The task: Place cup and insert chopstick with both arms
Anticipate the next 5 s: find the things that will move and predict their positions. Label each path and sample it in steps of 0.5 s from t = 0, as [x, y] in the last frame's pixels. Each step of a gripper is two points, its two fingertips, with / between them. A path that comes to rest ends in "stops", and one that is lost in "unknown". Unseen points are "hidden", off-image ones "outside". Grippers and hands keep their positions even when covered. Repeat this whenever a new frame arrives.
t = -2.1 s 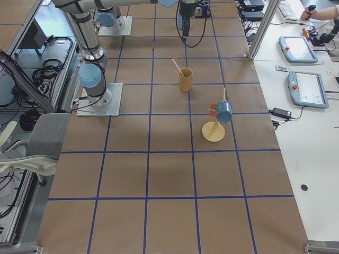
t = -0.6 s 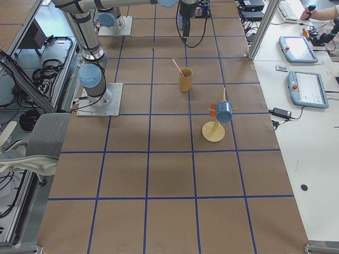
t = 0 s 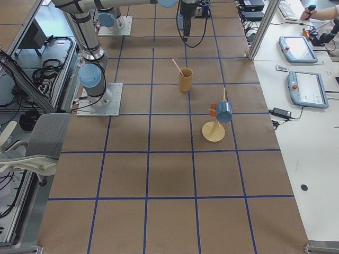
robot's left gripper: outside outside outside outside outside [182, 4]/[182, 11] [180, 15]/[179, 22] [180, 18]/[179, 21] [180, 18]/[180, 18] [184, 20]/[184, 21] [184, 33]/[184, 33]
robot's right gripper: [185, 31]/[185, 41] [185, 30]/[185, 40] [185, 29]/[185, 39] [185, 29]/[185, 39] [185, 29]/[186, 39] [186, 28]/[186, 38] [186, 27]/[187, 38] [187, 27]/[187, 38] [191, 37]/[194, 48] [186, 46]/[188, 57] [181, 53]/[181, 64]

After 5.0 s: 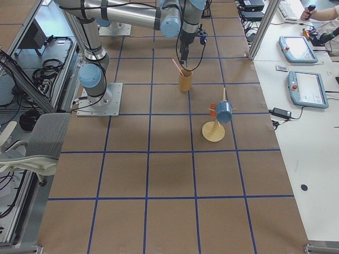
pink chopstick: [181, 71] [181, 72] [181, 72] [181, 73] [182, 73] [182, 71] [182, 68] [182, 57] [181, 43] [181, 33] [180, 32]
robot's left gripper: [184, 32]/[184, 32] [186, 43]/[186, 43] [186, 46]/[187, 47] [190, 38]/[197, 42] [196, 21]/[204, 25] [190, 2]/[194, 8] outside outside stops
robot's right gripper: [182, 53]/[182, 63] [179, 57]/[177, 67] [178, 59]/[176, 68] [175, 63]/[174, 67] [174, 62]/[173, 67] [173, 63]/[172, 65] [174, 61]/[173, 62] [173, 49]/[173, 50] [171, 31]/[170, 32] [172, 19]/[171, 20] [172, 16]/[171, 17]

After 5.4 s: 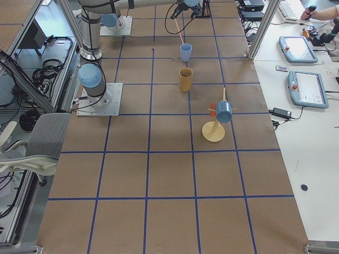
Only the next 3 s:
pink chopstick: [180, 32] [182, 41] [182, 45] stops
robot's right gripper: [172, 17]/[172, 18] [174, 21]/[172, 22] [181, 18]/[176, 26] [185, 22]/[183, 31] [185, 28]/[186, 38] [178, 31]/[179, 41] [177, 32]/[177, 42]

